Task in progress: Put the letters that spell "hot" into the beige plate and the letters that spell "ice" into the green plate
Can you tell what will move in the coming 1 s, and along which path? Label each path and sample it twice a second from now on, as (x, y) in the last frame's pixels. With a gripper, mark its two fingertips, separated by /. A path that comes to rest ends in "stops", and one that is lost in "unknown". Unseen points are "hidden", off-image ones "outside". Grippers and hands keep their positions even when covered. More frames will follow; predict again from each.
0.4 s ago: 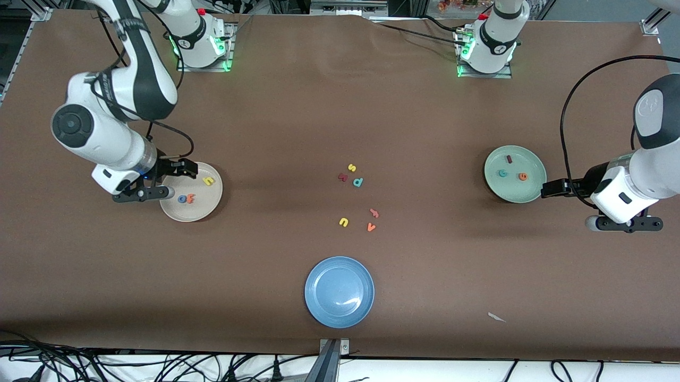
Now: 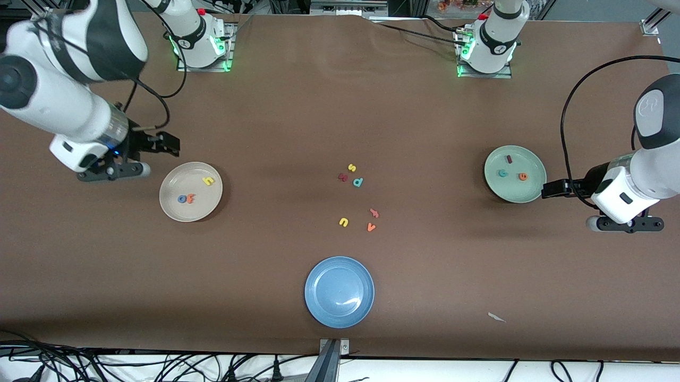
robot's right gripper: (141, 158)/(176, 154) (108, 124)/(148, 119) (105, 125)/(145, 121)

